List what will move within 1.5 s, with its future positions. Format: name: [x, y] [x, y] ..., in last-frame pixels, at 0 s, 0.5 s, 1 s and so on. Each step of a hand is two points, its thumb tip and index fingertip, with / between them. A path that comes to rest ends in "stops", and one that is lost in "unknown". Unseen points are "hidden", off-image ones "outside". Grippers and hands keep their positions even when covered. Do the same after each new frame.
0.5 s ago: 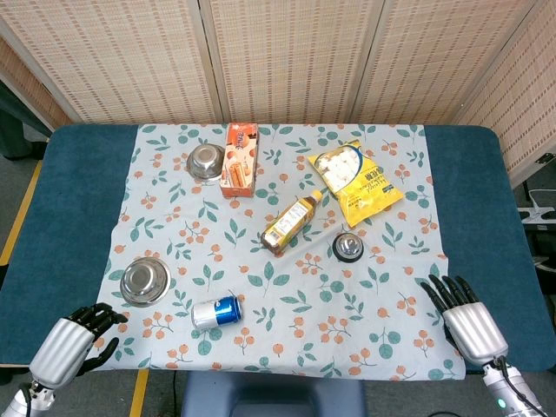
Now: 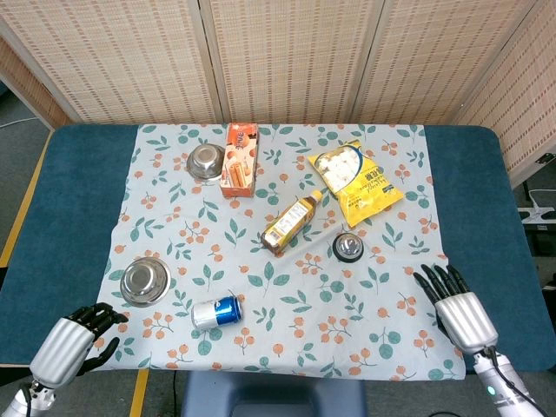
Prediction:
right robot hand: [438, 315]/[414, 275] [383, 276]/[361, 246] [365, 268]/[343, 240] [382, 273]/[360, 242]

